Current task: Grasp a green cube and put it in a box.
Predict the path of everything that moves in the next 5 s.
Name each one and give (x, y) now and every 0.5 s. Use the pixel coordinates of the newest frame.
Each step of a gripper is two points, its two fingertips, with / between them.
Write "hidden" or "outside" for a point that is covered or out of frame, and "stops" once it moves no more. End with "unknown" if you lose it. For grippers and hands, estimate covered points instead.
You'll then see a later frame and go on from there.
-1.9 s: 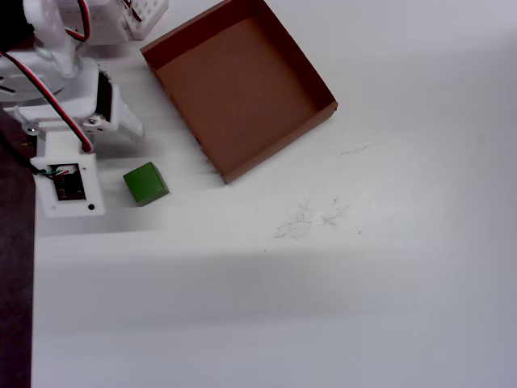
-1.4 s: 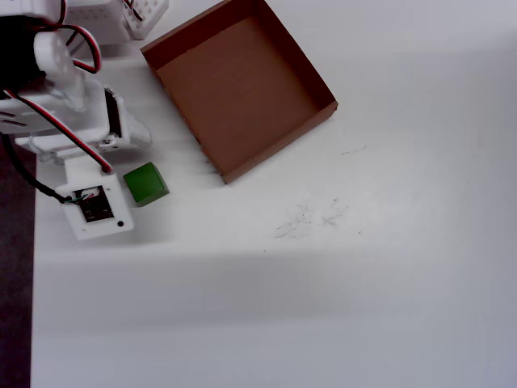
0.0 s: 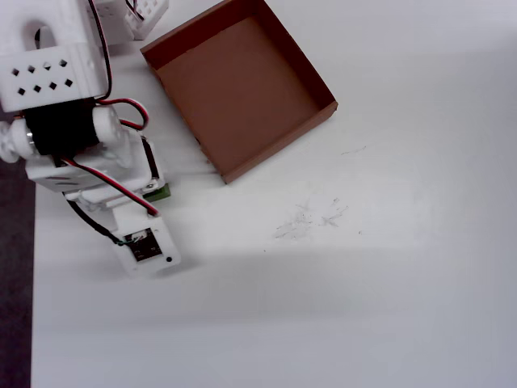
green cube: (149, 184) (141, 173) (171, 133) (202, 94) hidden hidden hidden hidden hidden (221, 91) (221, 91)
white robot gripper: (162, 175)/(131, 188) (157, 165)/(124, 178) (185, 123)/(157, 141) (213, 80)/(190, 104) (227, 74)/(205, 98) (238, 70)/(208, 99) (244, 69)/(210, 100) (239, 70)/(204, 102) (198, 86)/(160, 106) (146, 108)/(104, 111) (135, 112)/(95, 110)

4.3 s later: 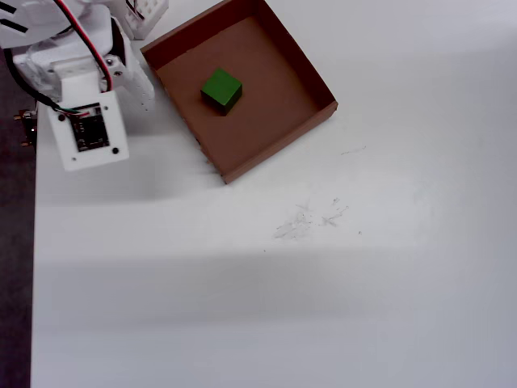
white robot gripper: (151, 107)/(107, 111) (139, 110)/(99, 110) (128, 114)/(90, 110) stops

